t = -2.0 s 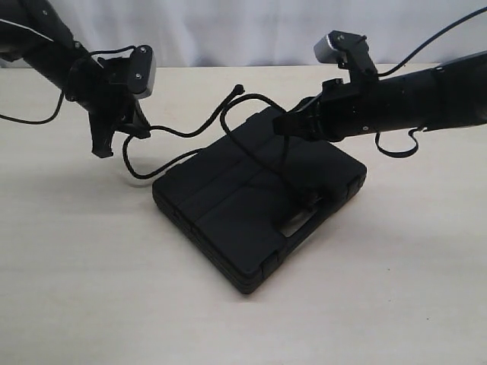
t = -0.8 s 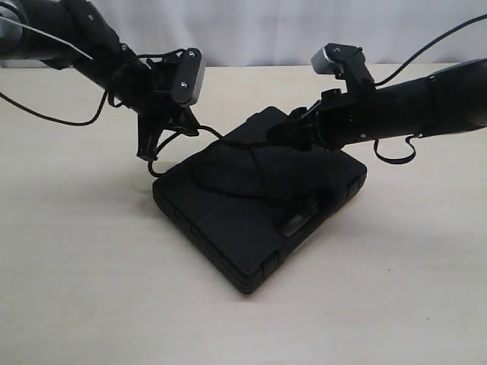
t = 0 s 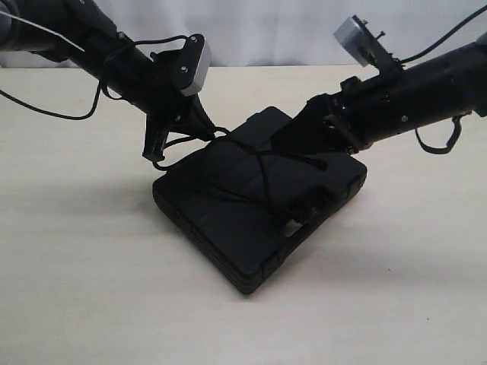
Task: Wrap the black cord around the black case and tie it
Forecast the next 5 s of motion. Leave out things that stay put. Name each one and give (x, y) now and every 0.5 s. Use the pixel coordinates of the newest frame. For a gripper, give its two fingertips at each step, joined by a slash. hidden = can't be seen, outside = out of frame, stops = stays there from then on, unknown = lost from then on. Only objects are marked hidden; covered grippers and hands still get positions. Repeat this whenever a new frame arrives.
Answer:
black cord: (243, 164) (243, 165) (241, 153) (247, 135) (253, 123) (254, 122) (254, 122) (252, 124) (249, 126) (236, 129) (221, 132)
robot's left gripper: (213, 136)/(212, 138) (213, 136)/(212, 138) (210, 97)/(207, 124) (217, 75)/(212, 110) (228, 58)/(228, 93) (241, 77)/(238, 111) (260, 57)/(263, 90) (271, 48)/(275, 73) (264, 54)/(265, 55) (136, 7)/(138, 8) (126, 31)/(127, 31)
robot's right gripper: (273, 144)/(293, 148) (272, 162)/(275, 162) (272, 119)/(274, 119) (267, 53)/(270, 53) outside outside outside outside outside (344, 167)/(385, 172) (309, 198)/(350, 206)

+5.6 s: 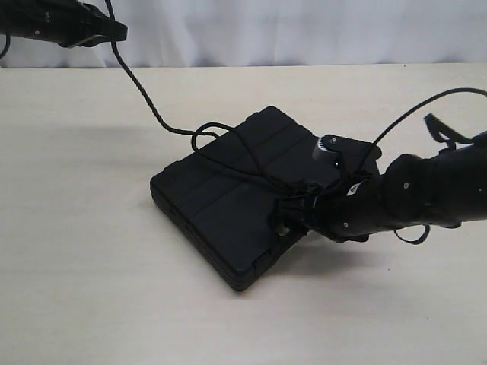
black plastic case: (255, 194) (259, 199) (276, 204) (288, 188) (285, 176) (276, 174) (262, 171) (234, 168) (234, 173) stops
black cord: (202, 136) (201, 135) (198, 133) (196, 129) (193, 129) (186, 133) (177, 136) (161, 137) stops
robot's left gripper: (125, 33)/(126, 33) (125, 33)/(126, 34) (74, 40)/(75, 40) (31, 89)/(32, 89) (24, 104)/(25, 104) (1, 136)/(2, 136) outside/(4, 140) (28, 57)/(49, 49) (123, 55)/(123, 55) (47, 75)/(47, 75) outside
robot's right gripper: (287, 219)/(327, 225) (292, 215)/(318, 221) (336, 203)/(347, 205) (347, 174)/(358, 177) (332, 164)/(342, 170) (327, 169)/(338, 174) (325, 170)/(336, 176) (287, 159)/(298, 163) (330, 136)/(350, 138) (442, 149)/(445, 148) outside

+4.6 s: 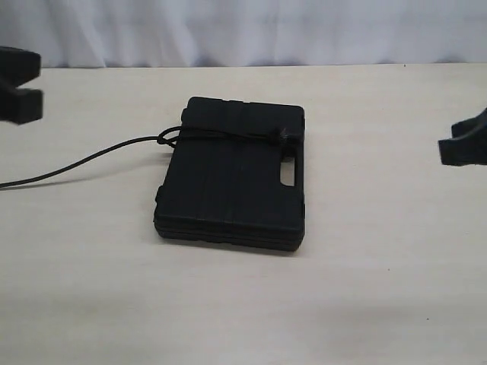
robot's left gripper: (33, 64)/(34, 64) outside outside outside outside outside outside outside stops
robot's right gripper: (455, 135)/(459, 134) outside outside outside outside outside outside outside stops

